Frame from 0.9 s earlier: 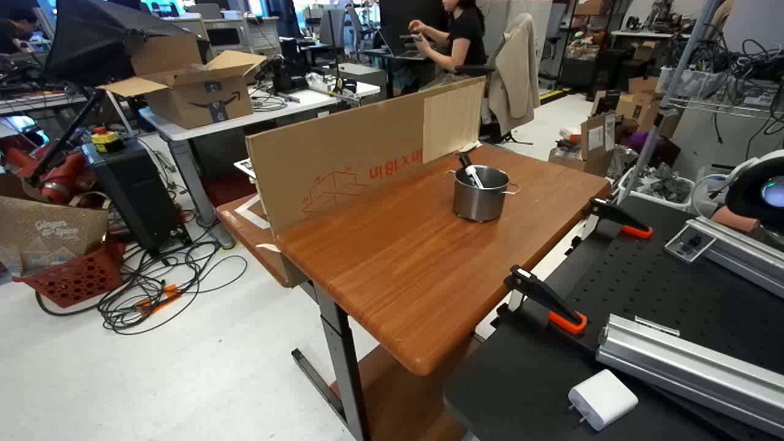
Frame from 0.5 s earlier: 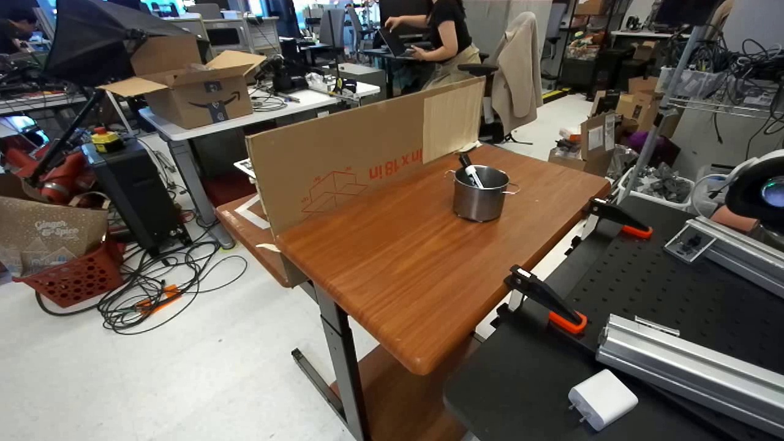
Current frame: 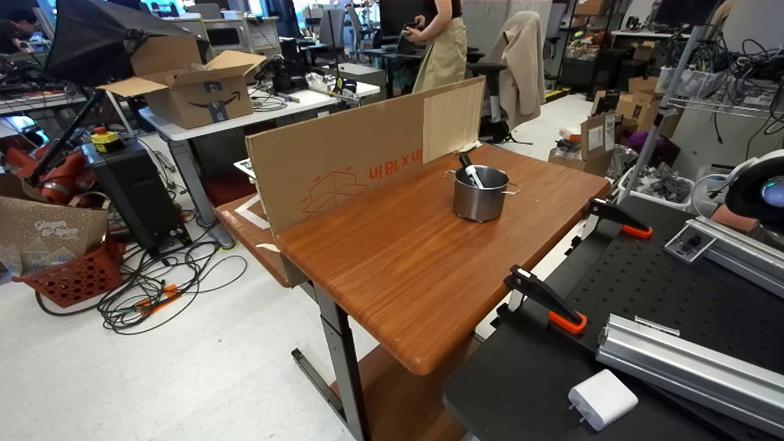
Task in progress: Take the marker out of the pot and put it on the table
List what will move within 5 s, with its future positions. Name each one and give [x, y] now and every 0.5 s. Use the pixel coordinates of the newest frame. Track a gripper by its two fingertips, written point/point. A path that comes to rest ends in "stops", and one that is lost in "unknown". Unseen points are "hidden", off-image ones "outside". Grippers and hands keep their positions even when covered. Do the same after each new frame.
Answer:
black and white marker: [475, 181] [475, 181] [475, 181] [475, 181] [475, 181] [475, 181] [475, 181] [475, 181] [474, 182] [474, 183] [468, 166]
gripper: [695, 20]/[672, 20] [692, 9]/[668, 7] [660, 11]/[630, 9] [597, 38]/[558, 39] [545, 79]/[503, 85] [517, 110]/[477, 122] [493, 131]/[454, 144] [482, 152]/[445, 166] [467, 164]/[453, 170] [462, 165]/[454, 168] [456, 148]/[448, 151]

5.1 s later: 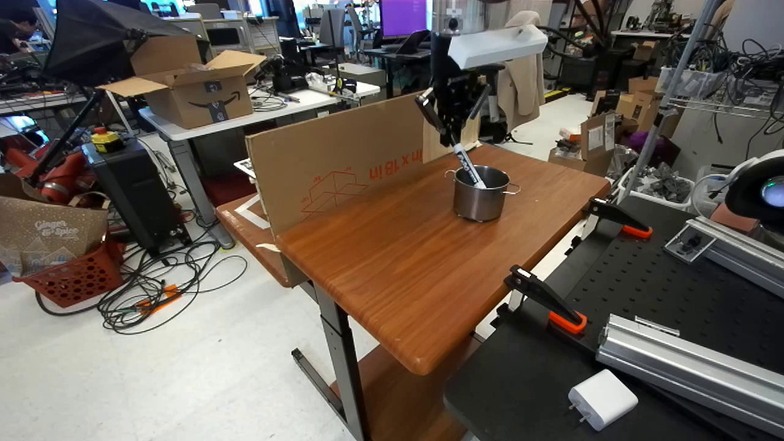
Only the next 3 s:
black and white marker: [467, 163] [450, 117] [431, 145] [414, 190] [398, 217] [392, 227] [392, 231]
gripper: [454, 142]/[446, 145] [439, 91]/[431, 93] [418, 123]/[409, 125] [400, 173]/[391, 177] [380, 198]/[371, 201] [375, 218]/[367, 223] [379, 214]/[357, 226]

